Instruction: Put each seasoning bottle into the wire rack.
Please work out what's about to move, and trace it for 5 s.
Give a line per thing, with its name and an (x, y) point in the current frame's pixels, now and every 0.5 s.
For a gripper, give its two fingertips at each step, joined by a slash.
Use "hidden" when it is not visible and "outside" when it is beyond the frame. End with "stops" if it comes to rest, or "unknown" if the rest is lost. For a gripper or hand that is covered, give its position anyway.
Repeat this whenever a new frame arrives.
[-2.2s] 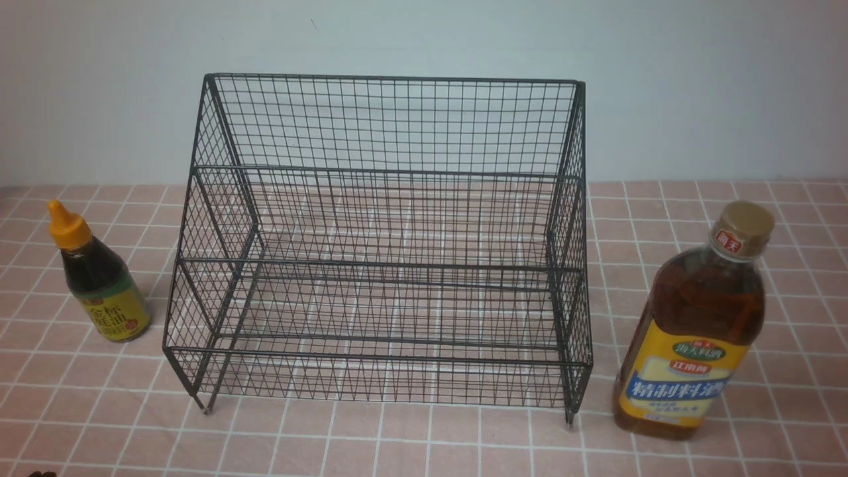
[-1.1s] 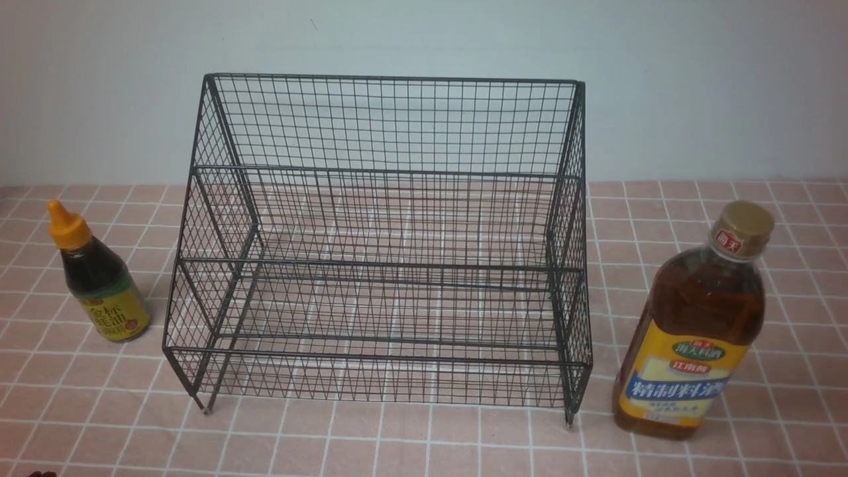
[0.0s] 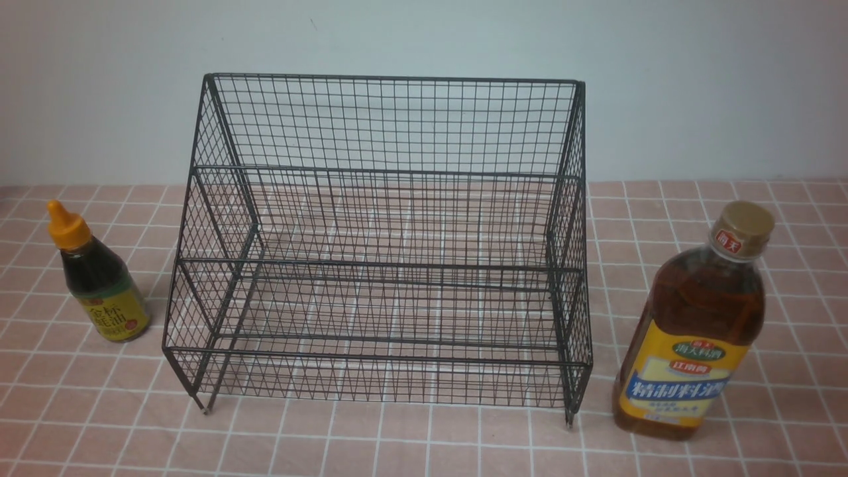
small dark sauce bottle with orange cap: (101, 276) (101, 276) (101, 276) (101, 276) (101, 276) (93, 277) (64, 184) (102, 156) (209, 233) (241, 262) (251, 282)
left gripper: outside (57, 163)/(85, 217) (61, 196)/(103, 232) (48, 174)/(94, 205) (77, 187)/(118, 219) (82, 208)/(130, 233) (40, 98)/(71, 122) (75, 55)/(94, 72) (197, 137)/(217, 148) (232, 176)/(244, 193) (234, 194)/(230, 227)

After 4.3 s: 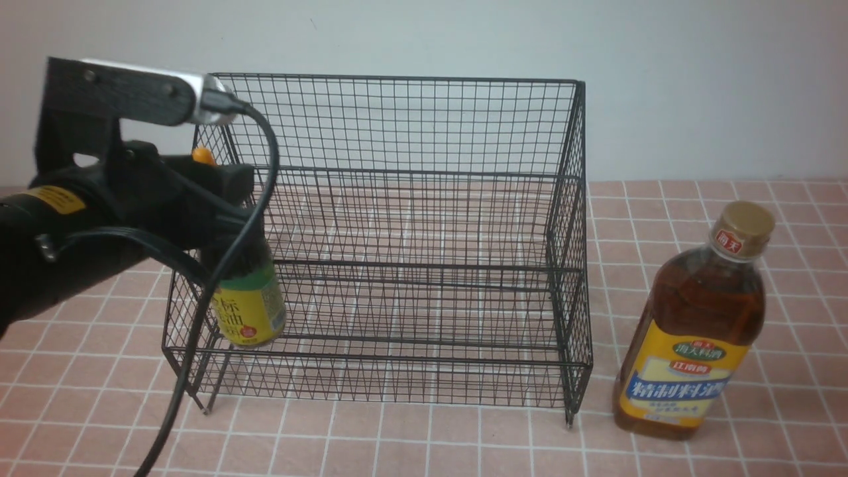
small dark sauce bottle with orange cap: (237, 254) (247, 274) (257, 294) (268, 314) stops
left gripper: (231, 168)/(249, 179) (233, 187)/(235, 213) (236, 205)/(222, 248) (238, 224)/(208, 282) outside outside outside outside outside outside outside

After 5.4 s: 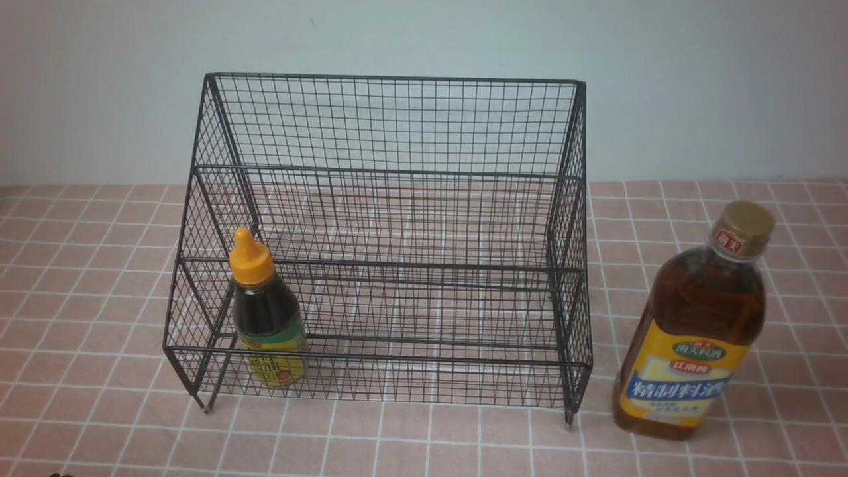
large amber cooking wine bottle: (693, 326) (693, 326) (693, 326) (693, 326) (693, 326) (727, 235) (770, 122) (710, 64) (565, 30) (538, 72) (535, 146)
right gripper: outside outside (835, 278)/(825, 191) (745, 281)/(710, 210) (712, 282)/(680, 227) outside outside outside outside outside (490, 73)/(517, 37)

